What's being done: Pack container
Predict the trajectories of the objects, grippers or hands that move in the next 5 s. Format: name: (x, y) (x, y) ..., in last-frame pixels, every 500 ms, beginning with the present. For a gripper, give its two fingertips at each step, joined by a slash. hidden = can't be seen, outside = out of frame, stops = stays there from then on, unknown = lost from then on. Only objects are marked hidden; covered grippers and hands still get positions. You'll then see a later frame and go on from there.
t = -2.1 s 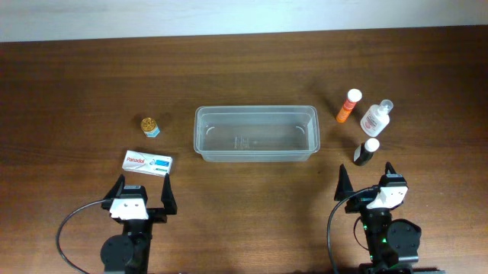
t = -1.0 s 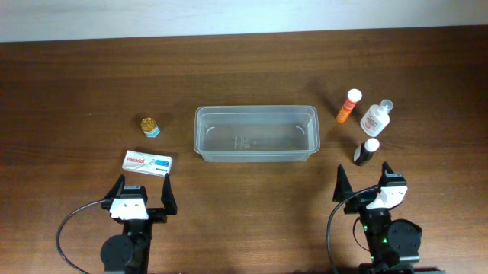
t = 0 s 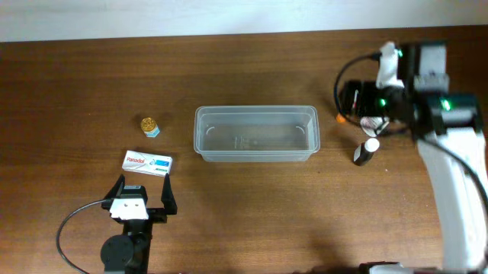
white squeeze bottle: (376, 119) (376, 119) (376, 119) (376, 119) (377, 119) (378, 118) (380, 117) (388, 108) (388, 93) (332, 83) (299, 96)
robot's right gripper: (340, 94)/(380, 96) (369, 97)/(408, 105) (367, 108)/(398, 113) (375, 106)/(400, 110) (368, 113)/(388, 116) (374, 112)/(382, 113) (374, 113)/(386, 116) (379, 116)/(383, 117) (404, 82)/(409, 83) (331, 75)/(336, 75) (292, 91)/(297, 90)

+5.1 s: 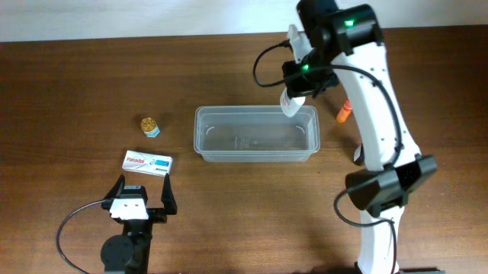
white squeeze bottle: (294, 100) (297, 117) stops
robot's right gripper: (289, 95)/(294, 94) (292, 113)/(297, 112) (294, 115)/(298, 115) (295, 115)/(299, 115) (291, 115)/(302, 114) (291, 114)/(306, 114) (297, 99)/(314, 100) (308, 98)/(308, 98) stops

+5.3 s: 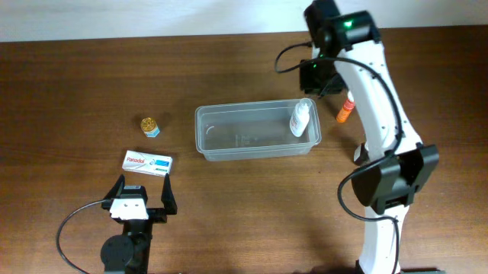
dark bottle with white cap: (366, 152) (366, 152) (366, 152) (366, 152) (367, 153) (368, 151) (370, 148) (345, 123) hidden (298, 128) (298, 130)
robot's right gripper: (311, 90)/(324, 91) (354, 78)/(382, 84) (381, 123)/(410, 132) (362, 144)/(388, 151) (359, 150)/(377, 155) (362, 154)/(370, 156) (365, 146)/(373, 148) (339, 123)/(347, 123) (293, 121)/(302, 119) (289, 125)/(297, 123) (290, 129)/(299, 128)

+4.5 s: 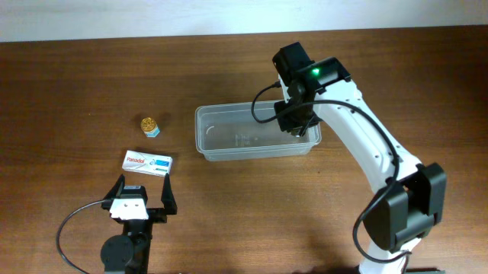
robot's right gripper: (289, 125)/(297, 123) (290, 129)/(299, 128) (291, 136)/(299, 136) (289, 136)/(297, 136) (289, 136)/(297, 136) (290, 137)/(298, 137) (290, 137)/(299, 137) (288, 137)/(302, 137) (288, 132)/(310, 130) (301, 93)/(330, 93) (349, 75)/(379, 80)

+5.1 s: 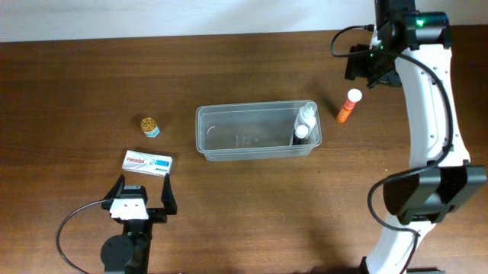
orange tube with white cap: (348, 106) (348, 106) (348, 106) (348, 106) (348, 106) (349, 105) (352, 103) (354, 92) (326, 81) (297, 100) (293, 111)
robot's right gripper: (349, 75)/(378, 80) (337, 88)/(364, 91) (339, 93)/(358, 95) (340, 96)/(357, 98) (341, 102)/(354, 103) (344, 100)/(353, 101) (347, 103)/(353, 104) (355, 81)/(361, 81) (317, 73)/(324, 72) (288, 92)/(294, 91) (288, 107)/(294, 106)

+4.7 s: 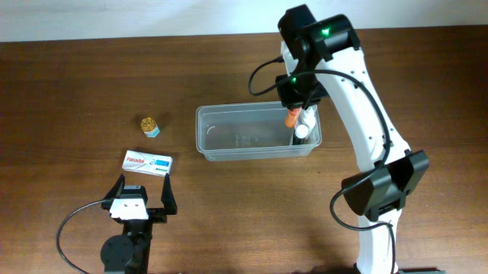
robot's left gripper: (125, 176)/(166, 176) (125, 176)/(166, 176) (125, 176)/(166, 176) (125, 176)/(166, 176) (125, 176)/(166, 176) (125, 176)/(166, 176) (125, 176)/(166, 176) (125, 176)/(166, 176) (125, 176)/(166, 176) (121, 177)/(163, 175) (103, 171)/(147, 165)
robot's right gripper: (290, 107)/(296, 105) (287, 108)/(293, 107) (289, 115)/(295, 113) (287, 113)/(296, 111) (285, 112)/(297, 109) (289, 106)/(301, 103) (292, 95)/(306, 92) (297, 72)/(328, 68) (373, 52)/(416, 62) (403, 53)/(446, 67) (403, 53)/(446, 67)

